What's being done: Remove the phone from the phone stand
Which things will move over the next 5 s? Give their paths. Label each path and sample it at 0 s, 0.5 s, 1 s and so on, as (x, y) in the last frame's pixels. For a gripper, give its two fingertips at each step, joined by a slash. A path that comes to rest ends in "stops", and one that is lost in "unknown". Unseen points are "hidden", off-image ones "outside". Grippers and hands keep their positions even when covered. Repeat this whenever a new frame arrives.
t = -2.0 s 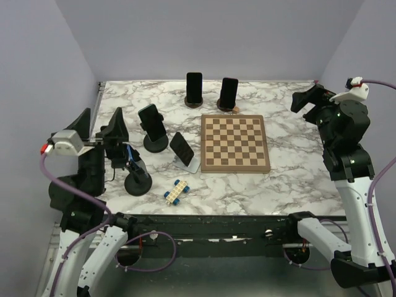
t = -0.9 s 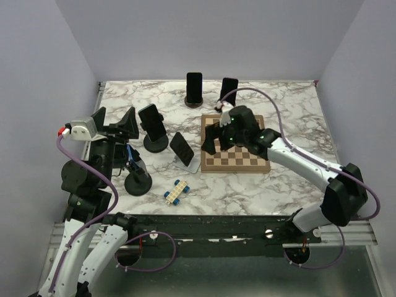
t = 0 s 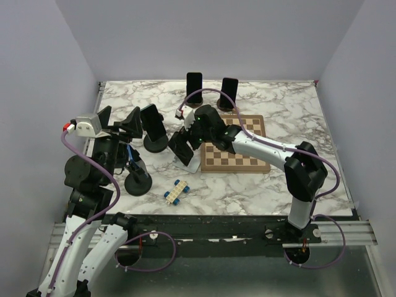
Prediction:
black phone: (182, 148) (182, 148) (182, 148) (182, 148) (184, 147) (192, 138) (247, 130) (287, 154) (301, 176) (303, 190) (305, 194)
robot's left gripper: (112, 105)/(138, 106) (112, 105)/(139, 106) (114, 105)/(140, 105) (115, 105)/(141, 105) (115, 105)/(141, 105) (116, 104)/(142, 105) (118, 104)/(143, 106) (119, 105)/(144, 106) (122, 106)/(147, 108) (124, 108)/(150, 112) (122, 108)/(148, 113)
robot's right gripper: (174, 152)/(185, 137) (170, 154)/(181, 139) (171, 153)/(181, 139) (171, 152)/(181, 140) (174, 150)/(184, 138) (181, 133)/(195, 127) (247, 116)/(259, 126) (297, 146)/(300, 162) (305, 169)/(307, 185) (311, 186)/(312, 201) (311, 190)/(314, 205)

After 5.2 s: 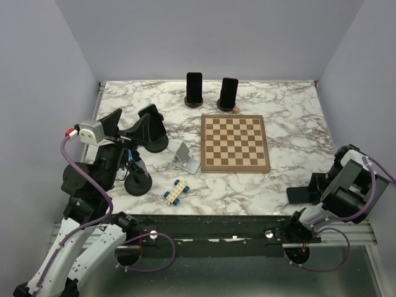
robot's left gripper: (122, 108)/(148, 113) (123, 108)/(149, 113) (124, 109)/(150, 114) (123, 109)/(149, 113) (124, 108)/(150, 112) (114, 105)/(142, 105) (84, 122)/(110, 114) (88, 127)/(111, 120) (97, 136)/(120, 135) (101, 130)/(122, 130) (101, 132)/(122, 132)
robot's right gripper: (312, 190)/(315, 204) (316, 187)/(319, 205) (332, 164)/(335, 185) (272, 126)/(288, 139) (214, 127)/(234, 130) (212, 124)/(232, 127) (224, 131)/(243, 132) (225, 135)/(243, 133) (233, 137)/(250, 131) (233, 141)/(249, 134) (231, 141)/(247, 134)

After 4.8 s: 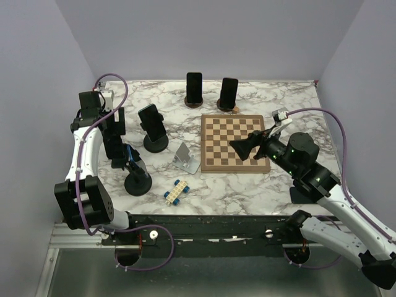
black phone: (114, 144) (114, 144) (112, 142) (110, 139) (140, 135) (170, 130) (196, 128) (198, 135) (199, 142) (222, 148) (278, 154)
robot's left gripper: (101, 131)/(122, 130) (102, 134)/(122, 134) (103, 134)/(120, 135) (94, 131)/(113, 130) (89, 110)/(111, 105) (122, 83)/(145, 83) (185, 112)/(202, 117) (191, 124)/(207, 128) (195, 128)/(211, 132) (187, 122)/(205, 128) (175, 113)/(195, 119)
robot's right gripper: (231, 141)/(247, 134) (231, 141)/(247, 134) (230, 141)/(247, 135) (229, 142)/(245, 135) (230, 139)/(248, 135) (230, 135)/(249, 132) (210, 141)/(227, 137) (199, 147)/(212, 142) (202, 144)/(202, 144) (209, 146)/(209, 146) (290, 137)/(290, 137)

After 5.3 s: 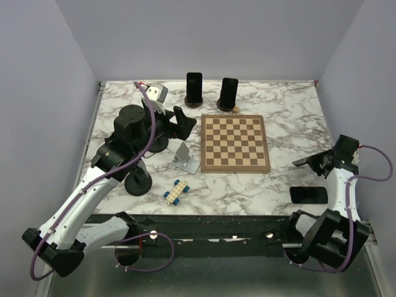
black phone: (312, 158) (309, 162) (307, 167) (304, 171) (302, 174) stops
robot's left gripper: (175, 113)/(195, 119) (180, 117)/(201, 125) (175, 115)/(197, 123) (174, 114)/(195, 122) (172, 114)/(194, 122) (172, 114)/(194, 122) (171, 114)/(193, 122) (163, 113)/(186, 120) stops
robot's right gripper: (308, 160)/(308, 160) (304, 169)/(304, 169) (304, 170)/(304, 170) (302, 172)/(302, 174) (299, 173)/(300, 181) (300, 168)/(303, 185) (300, 141)/(309, 157) (227, 115)/(245, 118) (221, 93)/(239, 95) (223, 86)/(241, 90) (222, 84)/(239, 89)

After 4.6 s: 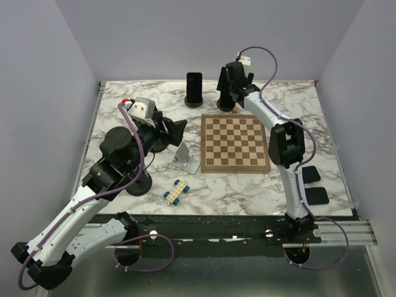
black phone with purple edge: (228, 93) (228, 93) (228, 93) (228, 93) (230, 88) (262, 107) (299, 144) (296, 153) (296, 158) stops
robot's left gripper: (162, 112)/(185, 120) (162, 112)/(185, 120) (162, 112)/(186, 120) (163, 112)/(186, 120) (164, 112)/(187, 120) (166, 113)/(188, 120) (168, 114)/(190, 122) stops
robot's right gripper: (223, 85)/(240, 89) (223, 84)/(240, 89) (222, 84)/(238, 88) (222, 86)/(236, 89) (225, 79)/(240, 82) (263, 93)/(277, 103) (303, 134)/(308, 149) (299, 144)/(303, 160) (300, 152)/(302, 168) stops

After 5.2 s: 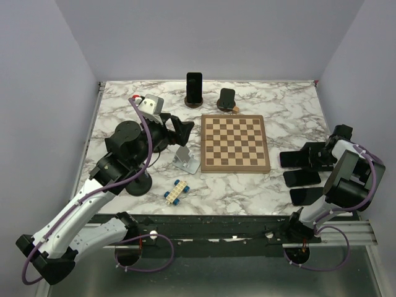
robot's left gripper: (171, 114)/(193, 121) (171, 114)/(193, 122) (172, 114)/(193, 122) (172, 115)/(193, 122) (171, 114)/(192, 122) (149, 113)/(172, 116) (138, 113)/(162, 112) (141, 112)/(164, 112) (142, 112)/(165, 112) (143, 111)/(165, 111) (146, 112)/(168, 111)
robot's right gripper: (303, 153)/(304, 168) (304, 149)/(305, 168) (308, 149)/(311, 168) (315, 125)/(321, 143) (241, 110)/(256, 116) (195, 115)/(215, 115) (187, 96)/(206, 98) (184, 85)/(203, 86) (188, 82)/(206, 83) (186, 82)/(204, 83) (184, 87)/(201, 87)

